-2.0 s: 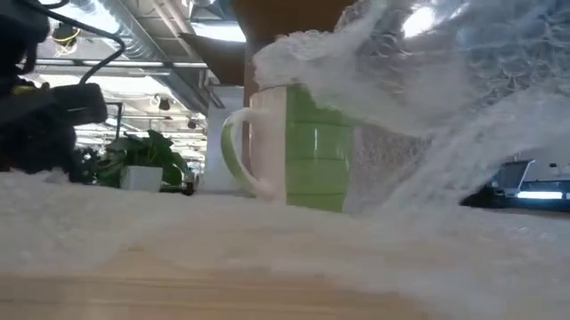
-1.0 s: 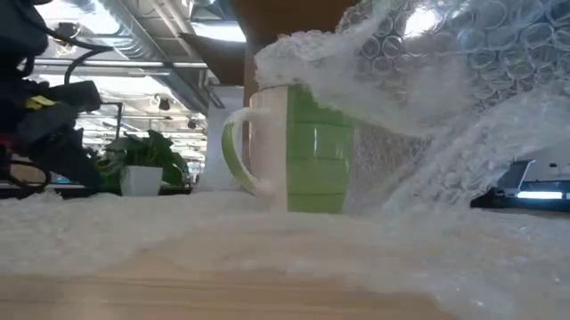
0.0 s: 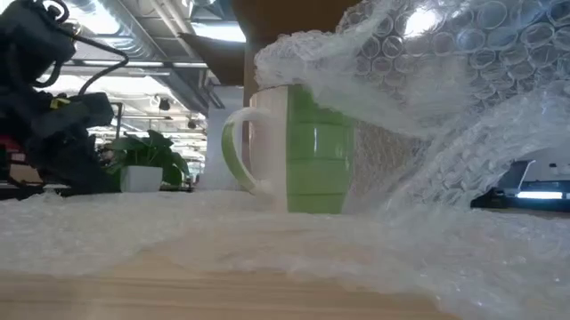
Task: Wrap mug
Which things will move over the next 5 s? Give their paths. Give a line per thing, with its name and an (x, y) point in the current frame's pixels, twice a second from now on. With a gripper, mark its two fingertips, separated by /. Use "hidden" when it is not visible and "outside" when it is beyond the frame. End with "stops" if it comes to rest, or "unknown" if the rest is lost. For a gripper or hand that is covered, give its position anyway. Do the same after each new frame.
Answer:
bubble wrap sheet: (347, 155) (324, 147) (294, 138) (285, 123) (283, 119) (285, 117) (284, 117) (283, 117) stops
left gripper: (116, 195)/(93, 196) (145, 134)/(117, 150) (181, 61)/(134, 96) (254, 22)/(233, 44) (298, 4)/(281, 18) (334, 31)/(316, 37) (334, 33)/(314, 38) (330, 31)/(307, 36) (280, 23)/(242, 28) (188, 43)/(157, 44) (144, 72)/(122, 72)
right gripper: outside outside outside outside (419, 27)/(454, 40) (383, 40)/(419, 49) (365, 42)/(401, 51) (347, 44)/(383, 53) (339, 44)/(371, 52) (330, 55)/(355, 58) (322, 71)/(344, 71)

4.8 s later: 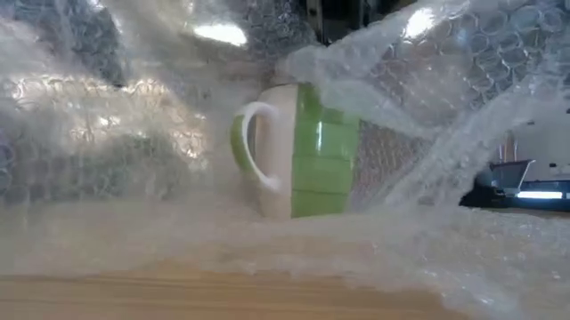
green and white mug: (300, 152) (293, 153) (289, 153) (289, 154) (289, 154) (289, 155) (287, 154) (282, 154) stops
bubble wrap sheet: (278, 117) (292, 118) (336, 112) (335, 114) (338, 114) (346, 115) (355, 114) (347, 115) (338, 121) (331, 124) (323, 125)
left gripper: (123, 82)/(105, 76) (175, 60)/(149, 67) (221, 52)/(199, 61) (252, 66)/(229, 76) (258, 60)/(230, 70) (234, 47)/(200, 53) (217, 58)/(188, 71) (251, 62)/(211, 74) (257, 81)/(217, 86) (265, 83)/(218, 96) (273, 81)/(218, 106)
right gripper: (325, 71)/(347, 71) (318, 71)/(340, 71) (313, 68)/(336, 68) (311, 49)/(335, 48) (307, 24)/(328, 27) (305, 62)/(329, 60) (297, 80)/(320, 80) (295, 80)/(317, 80) (298, 73)/(324, 69) (330, 70)/(363, 70) (368, 68)/(410, 73)

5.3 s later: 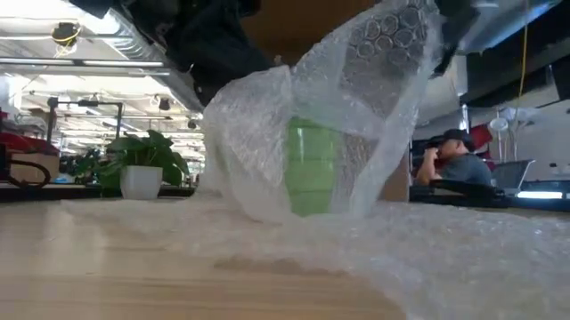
green and white mug: (281, 154) (281, 154) (281, 154) (281, 154) (282, 154) (278, 154) (270, 151) (264, 147) (248, 148) stops
bubble wrap sheet: (319, 126) (297, 132) (290, 135) (287, 139) (288, 143) (285, 138) (278, 129) (273, 123) (250, 118) stops
spare bubble wrap sheet: (358, 244) (358, 244) (358, 244) (358, 244) (358, 244) (336, 244) (314, 246) (303, 251) stops
left gripper: (278, 80)/(218, 111) (276, 79)/(216, 111) (251, 57)/(189, 82) (200, 61)/(146, 73) (170, 92)/(141, 98) (201, 102)/(185, 105) (223, 91)/(203, 96) (223, 77)/(198, 90) (193, 74)/(168, 88) (186, 32)/(147, 60) (193, 4)/(145, 41)
right gripper: (392, 67)/(438, 76) (332, 70)/(379, 79) (315, 77)/(363, 91) (309, 84)/(354, 96) (297, 91)/(332, 96) (276, 88)/(307, 89) (265, 76)/(296, 76) (260, 63)/(291, 63) (250, 52)/(284, 52) (272, 49)/(302, 55) (289, 53)/(318, 60)

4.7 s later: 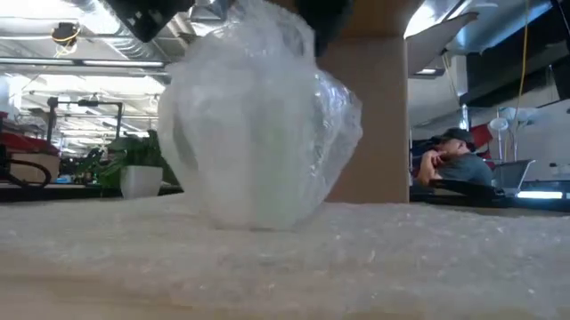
green and white mug: (252, 149) (241, 146) (211, 146) (168, 148) (125, 151) (121, 156) (120, 156) (120, 156) (120, 156) (120, 156) (140, 150)
bubble wrap sheet: (256, 123) (248, 123) (211, 123) (157, 123) (102, 123) (100, 127) (100, 128) (100, 128) (100, 128) (100, 128) (125, 125)
left gripper: (194, 4)/(145, 41) (192, 5)/(145, 41) (189, 11)/(146, 42) (187, 22)/(149, 43) (185, 32)/(151, 44) (211, 51)/(174, 61) (214, 66)/(182, 70) (121, 46)/(76, 57) (69, 47)/(27, 61) (59, 52)/(19, 65) (85, 45)/(36, 79)
right gripper: (289, 49)/(316, 59) (289, 55)/(319, 61) (323, 53)/(350, 58) (379, 44)/(400, 51) (435, 36)/(450, 44) (350, 114)/(431, 132) (342, 158)/(408, 175) (342, 125)/(396, 154) (337, 113)/(390, 143) (318, 99)/(374, 134) (279, 100)/(345, 138)

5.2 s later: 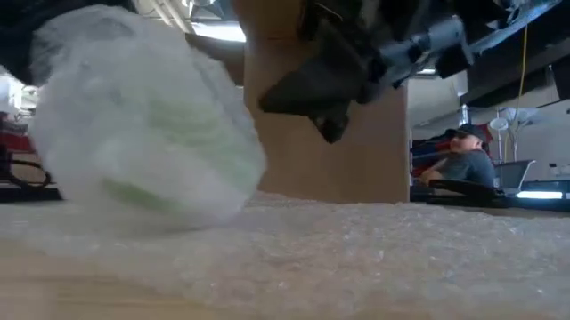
green and white mug: (153, 145) (176, 142) (131, 157) (129, 158) (146, 152) (199, 145) (256, 150) (260, 152) (260, 152) (267, 148) (289, 145)
bubble wrap sheet: (142, 123) (169, 119) (107, 126) (107, 128) (136, 124) (211, 118) (277, 121) (289, 124) (289, 129) (298, 138) (307, 142)
left gripper: (102, 40)/(49, 87) (142, 27)/(89, 53) (194, 32)/(134, 44) (93, 39)/(41, 57) (101, 48)/(49, 79) (157, 58)/(103, 109) (224, 65)/(174, 112) (233, 58)/(191, 87) (230, 52)/(150, 83) (183, 122)/(139, 131) (180, 134)/(147, 143)
right gripper: (259, 105)/(330, 142) (291, 123)/(354, 148) (326, 68)/(377, 104) (313, 91)/(370, 116) (298, 114)/(358, 133) (316, 124)/(370, 137) (347, 97)/(394, 109) (321, 71)/(361, 76) (285, 67)/(316, 67) (281, 76)/(318, 74) (303, 77)/(347, 80)

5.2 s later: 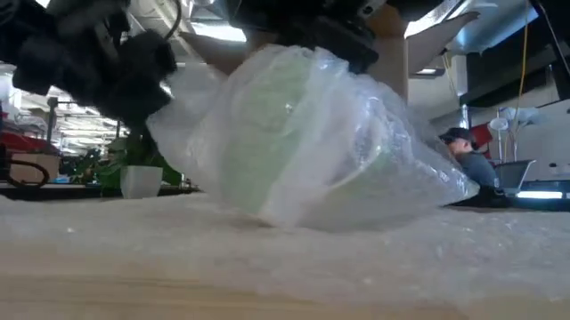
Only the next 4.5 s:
green and white mug: (298, 144) (272, 147) (265, 147) (256, 148) (248, 148) (246, 148) (255, 148) stops
bubble wrap sheet: (305, 142) (298, 140) (294, 139) (285, 138) (285, 133) (283, 133) (290, 135) stops
left gripper: (178, 129)/(147, 138) (197, 76)/(159, 127) (183, 134)/(153, 141) (173, 148)/(146, 160) (194, 124)/(165, 135) (214, 80)/(173, 129) (223, 76)/(178, 133) (218, 76)/(175, 129) (180, 113)/(133, 116) (171, 139)/(142, 155)
right gripper: (312, 76)/(356, 82) (288, 80)/(328, 78) (279, 80)/(320, 78) (269, 79)/(309, 75) (258, 73)/(294, 68) (254, 71)/(289, 66) (260, 73)/(294, 69) (242, 49)/(272, 46) (252, 67)/(286, 64) (252, 65)/(287, 62)

